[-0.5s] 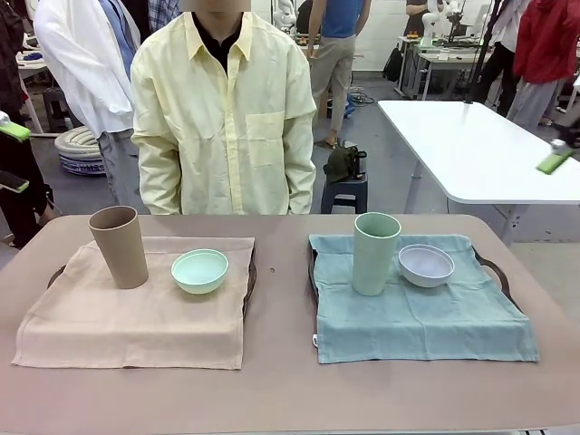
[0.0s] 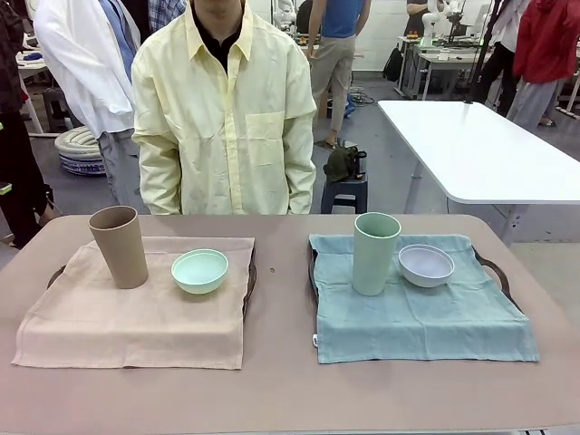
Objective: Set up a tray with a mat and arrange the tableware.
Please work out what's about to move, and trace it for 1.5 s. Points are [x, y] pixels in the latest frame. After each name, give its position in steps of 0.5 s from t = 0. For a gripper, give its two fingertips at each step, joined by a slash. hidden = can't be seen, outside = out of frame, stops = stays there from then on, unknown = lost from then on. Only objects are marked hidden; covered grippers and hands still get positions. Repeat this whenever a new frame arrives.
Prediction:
robot's left gripper: outside/[9, 188] [9, 145]/[14, 197] [20, 172]/[17, 215] [23, 174]/[21, 214]

